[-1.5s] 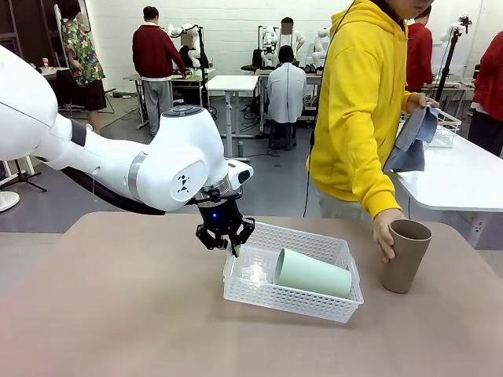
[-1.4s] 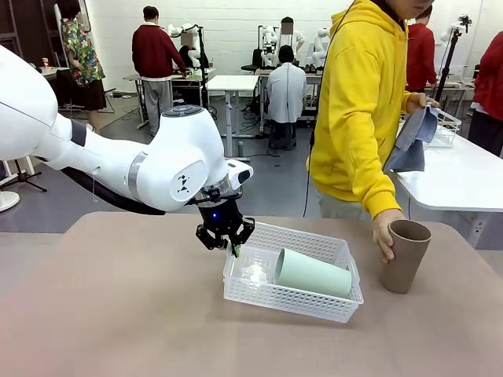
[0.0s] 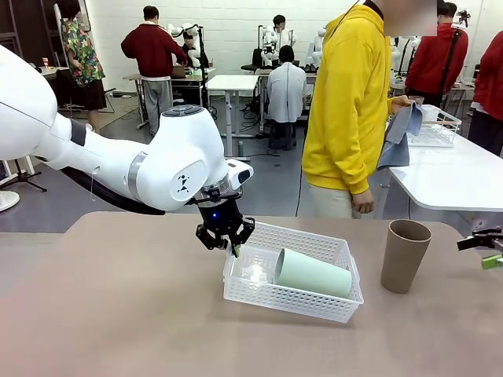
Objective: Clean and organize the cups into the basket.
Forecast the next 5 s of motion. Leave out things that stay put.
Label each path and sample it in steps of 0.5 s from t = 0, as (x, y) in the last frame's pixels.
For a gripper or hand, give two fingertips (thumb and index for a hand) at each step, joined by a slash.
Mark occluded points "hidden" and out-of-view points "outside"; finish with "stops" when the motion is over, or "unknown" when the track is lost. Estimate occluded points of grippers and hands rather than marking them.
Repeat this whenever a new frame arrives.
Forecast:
brown cup: (406, 256) (406, 256) (406, 256) (406, 256) (406, 256) (406, 255) (406, 253) (406, 251) (414, 234) (432, 195) (418, 183)
brown cup: (413, 115) (413, 114) (413, 113) (413, 116) (412, 124) (412, 125) (413, 114) (415, 104) (416, 97) hidden hidden
blue-grey cloth: (399, 137) (405, 132) (411, 127) (415, 122) (416, 117) (418, 114) (420, 113) (422, 112) (426, 108) (433, 99) hidden
hand on the left: (373, 207)/(367, 211) (396, 171)/(392, 177) (420, 134)/(417, 143) (432, 110)/(432, 119) (428, 106)/(431, 111) (427, 102)/(431, 106) (428, 101)/(431, 106) (430, 100)/(432, 105) (430, 96)/(432, 101) (427, 86)/(430, 91) outside
hand on the right: (409, 104)/(415, 103) (415, 99)/(421, 97) (421, 94)/(426, 92) (425, 89)/(431, 87) (426, 84)/(432, 81) (425, 80)/(433, 77) (424, 79)/(432, 76) (423, 78)/(432, 75) (422, 78)/(431, 75) outside outside
robot's right gripper: (458, 248)/(481, 264) (448, 255)/(470, 274) (447, 254)/(468, 274) (433, 246)/(447, 269) (420, 252)/(433, 276) (399, 257)/(410, 281) (393, 259)/(401, 275) (393, 267)/(393, 268) (406, 222)/(418, 243) (425, 180)/(439, 201) (418, 181)/(429, 204)

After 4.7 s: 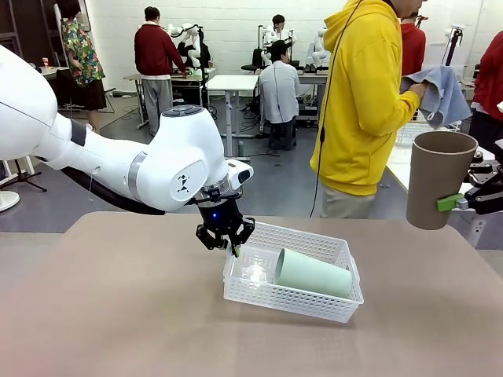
brown cup: (439, 180) (403, 186) (365, 204) (337, 227) (330, 226) (322, 229) (311, 239) (310, 246) (310, 252) (310, 256) (310, 256)
blue-grey cloth: (436, 96) hidden hidden hidden hidden (431, 128) hidden hidden hidden hidden (428, 128)
hand on the left: (426, 82)/(429, 86) outside outside outside outside outside outside outside outside outside (431, 95)/(438, 104)
robot's right gripper: (424, 183)/(437, 204) (396, 174)/(405, 200) (380, 205)/(391, 227) (336, 219)/(345, 239) (335, 219)/(345, 238) (325, 224)/(335, 244) (314, 232)/(323, 251) (315, 238)/(325, 259) (313, 232)/(324, 254) (333, 223)/(347, 247) (450, 239)/(478, 268)

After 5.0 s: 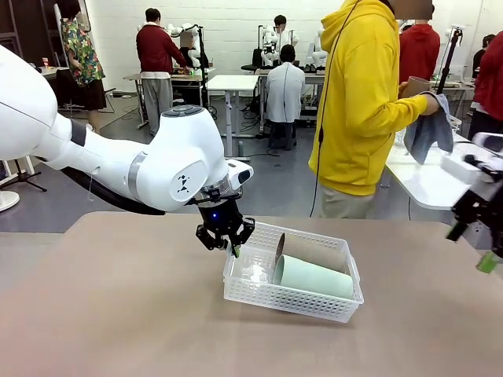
brown cup: (413, 101) (409, 108) (407, 105) (412, 130) (414, 225) (417, 246) (418, 259) stops
blue-grey cloth: (428, 128) (410, 127) (411, 127) (402, 138) (399, 143) (397, 144) (397, 145) (400, 147) (402, 144) (408, 131) (414, 128)
hand on the left: (431, 95)/(438, 104) (428, 97)/(432, 108) (415, 76)/(433, 84) (419, 105)/(430, 122) (425, 192)/(409, 215) (413, 212)/(393, 235) (401, 223)/(380, 242) (386, 221)/(373, 232) (375, 214)/(369, 218) (398, 166)/(395, 173) (437, 101)/(439, 113)
hand on the right: (406, 85)/(411, 82) (406, 88)/(412, 86) outside outside (411, 115)/(419, 112) (410, 115)/(418, 113) (409, 116)/(418, 114) (409, 116)/(419, 116) (409, 113)/(420, 113) (412, 98)/(426, 96) (415, 96)/(428, 92)
robot's right gripper: (450, 239)/(478, 268) (456, 242)/(485, 270) (473, 219)/outside outside outside outside outside outside (481, 256)/(501, 284) (445, 270)/(466, 297) (436, 269)/(455, 295)

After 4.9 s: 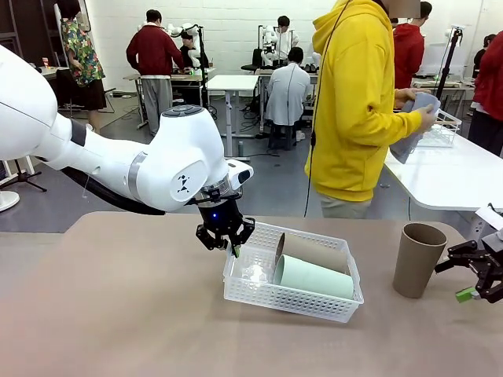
brown cup: (418, 259) (413, 258) (410, 257) (414, 257) (414, 257) (421, 241) (429, 221) (442, 192) (448, 182) (374, 200) (340, 222)
blue-grey cloth: (413, 127) (420, 129) (426, 131) (423, 132) (424, 145) (424, 153) (423, 160) (422, 165) (424, 165) (431, 168) (434, 169)
hand on the left: (433, 105)/(435, 118) (451, 85)/(455, 93) (467, 71)/(471, 77) (472, 89)/(475, 95) (486, 116)/(489, 124) outside outside outside outside outside outside
hand on the right: (414, 97)/(428, 93) (416, 94)/(426, 91) (418, 92)/(424, 90) (419, 98)/(426, 96) (433, 109)/(440, 107) outside outside outside (401, 154)/(405, 152) outside outside
robot's right gripper: (437, 271)/(457, 297) (430, 265)/(449, 290) (424, 260)/(439, 283) (425, 254)/(438, 277) (412, 255)/(425, 276) (396, 265)/(401, 272) (398, 254)/(409, 273) (416, 205)/(440, 222) (421, 194)/(446, 211) (363, 212)/(383, 233) (342, 234)/(352, 252)

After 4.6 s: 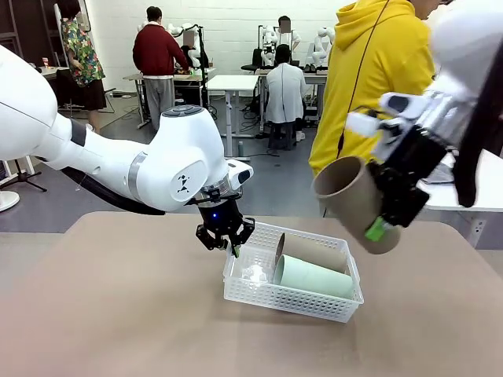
brown cup: (356, 204) (336, 227) (314, 236) (314, 240) (316, 246) (317, 251) stops
blue-grey cloth: (433, 169) (435, 170) (438, 173) (442, 174) (448, 169) (454, 164) stops
hand on the left: outside outside (469, 171)/(465, 180) (466, 176)/(462, 184) (472, 172)/(471, 178) (478, 167)/(480, 171) (422, 191)/(420, 196) (376, 210)/(369, 215) (373, 213)/(367, 218) (394, 207)/(388, 212) (398, 211)/(392, 216)
robot's right gripper: (351, 218)/(369, 238) (337, 236)/(345, 253) (319, 241)/(321, 257) (320, 242)/(323, 259) (321, 243)/(326, 262) (321, 233)/(326, 254) (337, 172)/(351, 191) (474, 195)/outside outside outside outside

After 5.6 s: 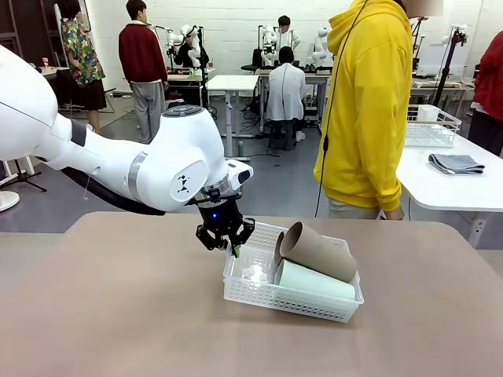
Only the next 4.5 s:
white plastic basket: (292, 273) (284, 271) (238, 261) (177, 251) (146, 248) (137, 247) (136, 247) (130, 248) (117, 249) (119, 250)
mint green cup: (314, 284) (305, 283) (257, 277) (195, 266) (167, 262) (158, 260) (158, 260) (152, 260) (136, 259) (137, 261)
brown cup: (309, 255) (302, 254) (275, 251) hidden hidden hidden hidden hidden hidden hidden
brown cup: (317, 252) (310, 251) (269, 246) (208, 236) (178, 231) (169, 229) (168, 229) (162, 230) (146, 228) (146, 230)
robot's left gripper: (236, 255)/(234, 255) (236, 255)/(234, 255) (189, 232)/(187, 232) (128, 230)/(126, 230) (99, 235)/(97, 235) (89, 232)/(87, 232) (89, 233)/(86, 233) (82, 239)/(80, 239) (77, 242)/(58, 242) (85, 238)/(51, 237)

